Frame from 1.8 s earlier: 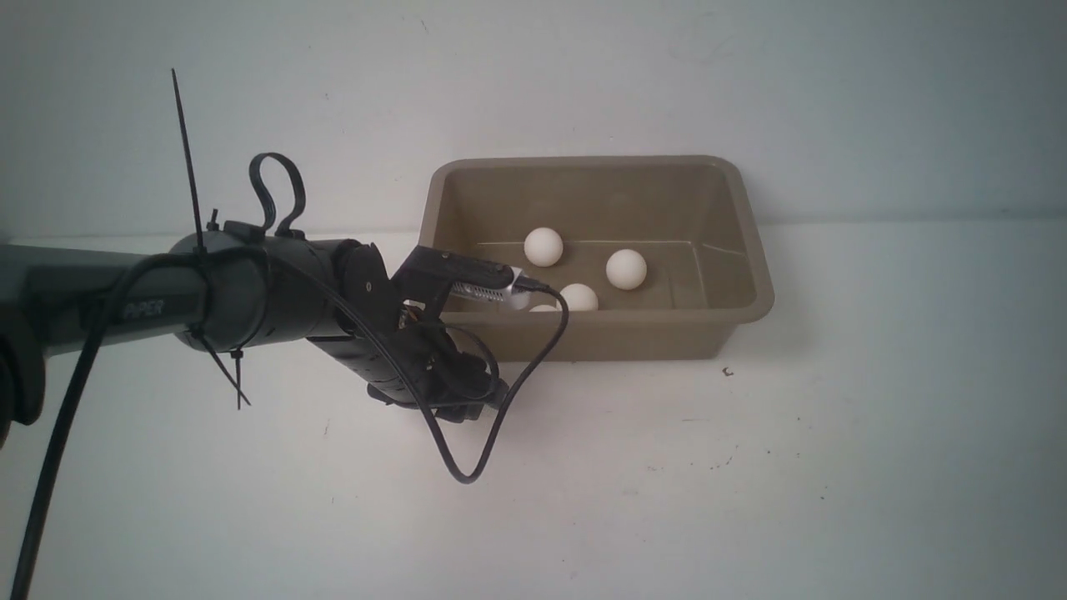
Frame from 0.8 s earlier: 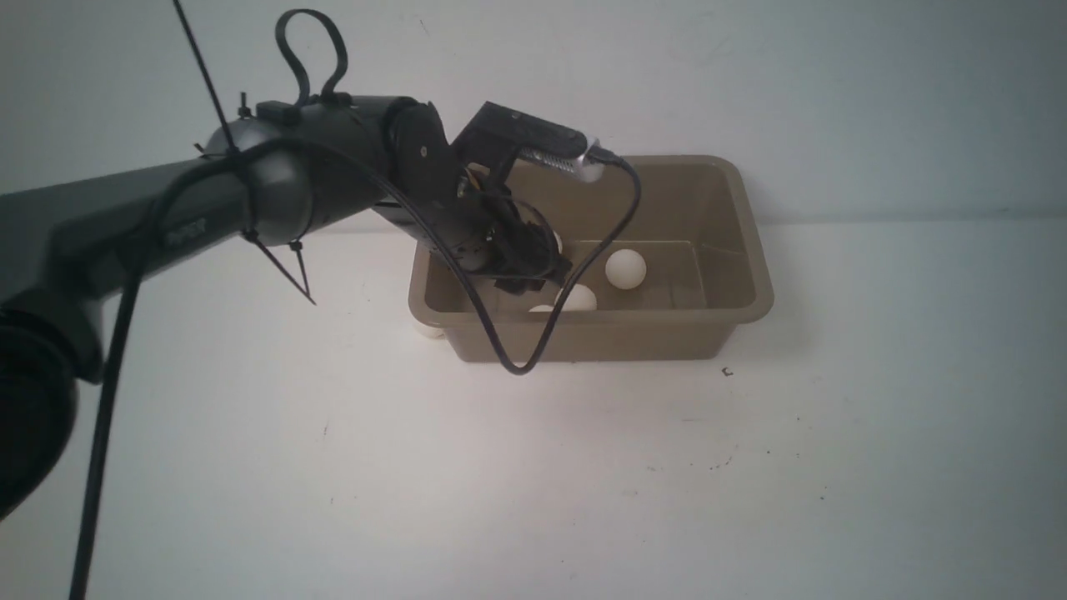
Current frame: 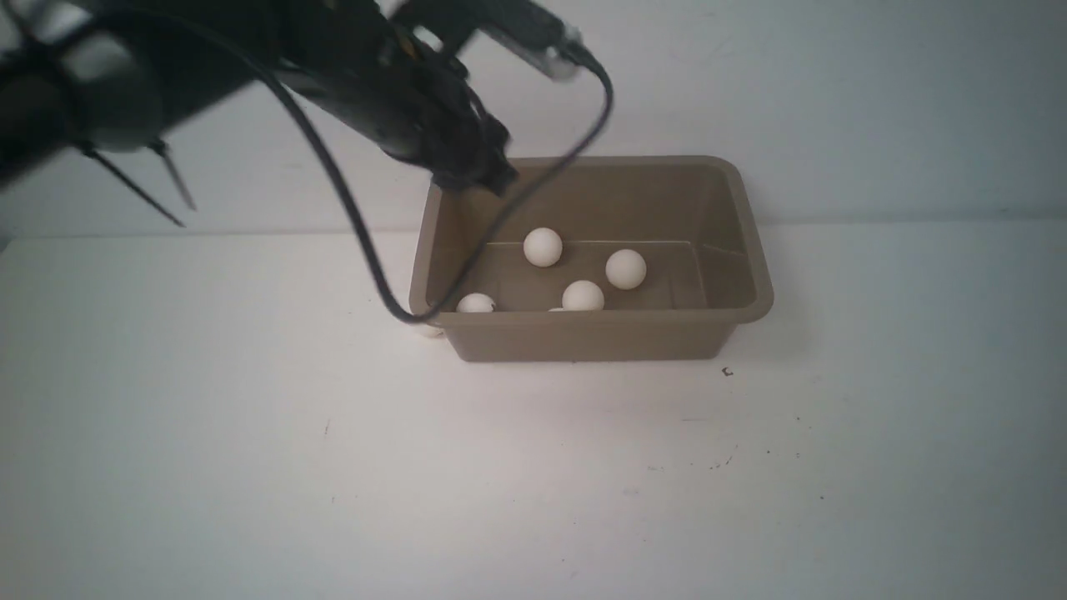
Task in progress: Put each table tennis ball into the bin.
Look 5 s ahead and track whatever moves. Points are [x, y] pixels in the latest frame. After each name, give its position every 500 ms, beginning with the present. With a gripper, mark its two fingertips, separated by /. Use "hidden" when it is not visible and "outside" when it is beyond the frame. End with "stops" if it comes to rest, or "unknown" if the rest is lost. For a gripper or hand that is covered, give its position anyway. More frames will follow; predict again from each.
white table tennis ball: [477, 312] [483, 286] [487, 276] [485, 290] [480, 302] [479, 298] [486, 292] [489, 288] [488, 292] [490, 292] [490, 282]
white table tennis ball: [430, 318] [430, 318] [430, 318] [430, 318] [430, 318] [430, 317] [415, 308] [348, 268] [458, 145] [518, 203] [482, 317]
white table tennis ball: [557, 327] [541, 326] [532, 324] [532, 323] [532, 323] [532, 323] [532, 323] [532, 323] [532, 323] [532, 323] [544, 327]
robot's left gripper: [454, 143]/[494, 175] [206, 163]/[206, 163] [254, 248]/[254, 248] [329, 295]/[336, 314] [391, 267]/[404, 311] [407, 298]/[421, 339] [434, 292]/[447, 328] [350, 264]/[365, 284] [464, 137]/[483, 165] [528, 207]/[551, 230] [511, 206]/[550, 232]

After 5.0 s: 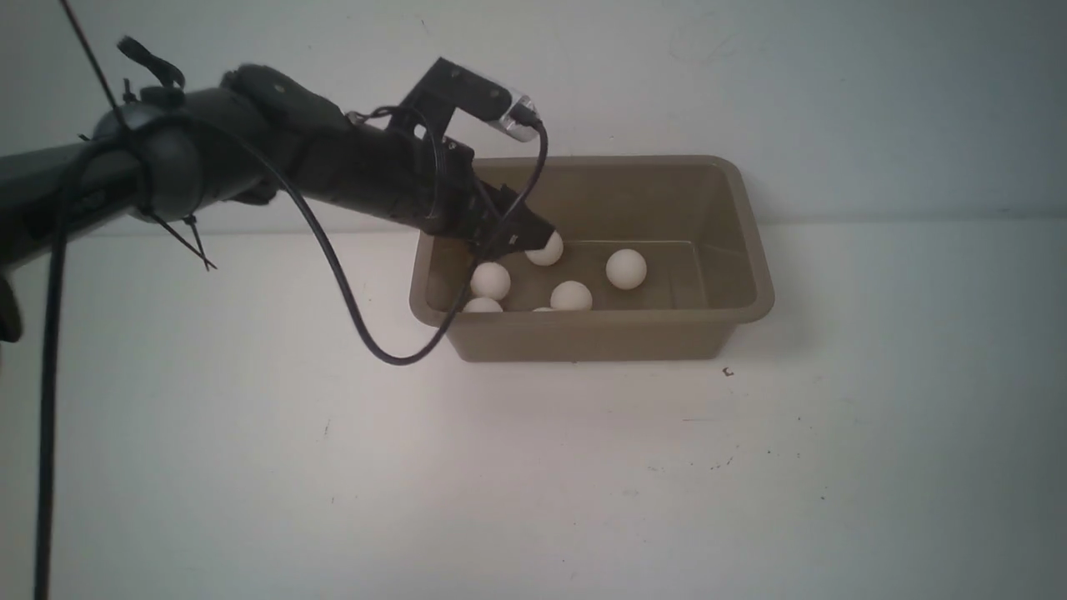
white table tennis ball: [570, 300] [584, 292] stops
robot's left gripper: [511, 206]/[550, 232] outside [168, 202]/[168, 202] [88, 379]/[88, 379] [78, 460]/[78, 460] outside outside outside outside outside [13, 560]/[13, 560]

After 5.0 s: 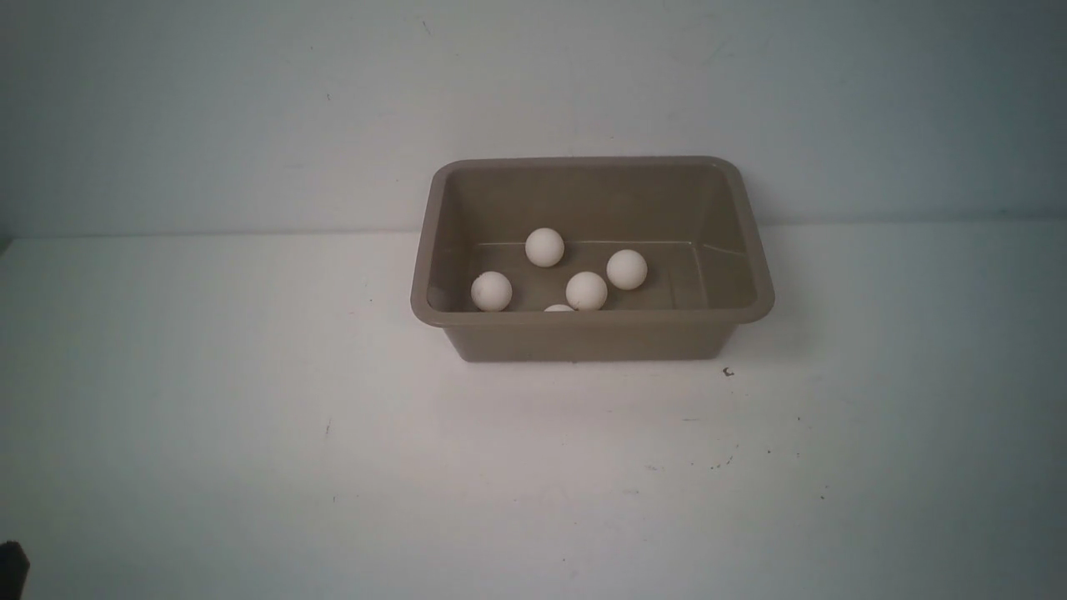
robot's left gripper: [13, 560]/[13, 560] outside stops

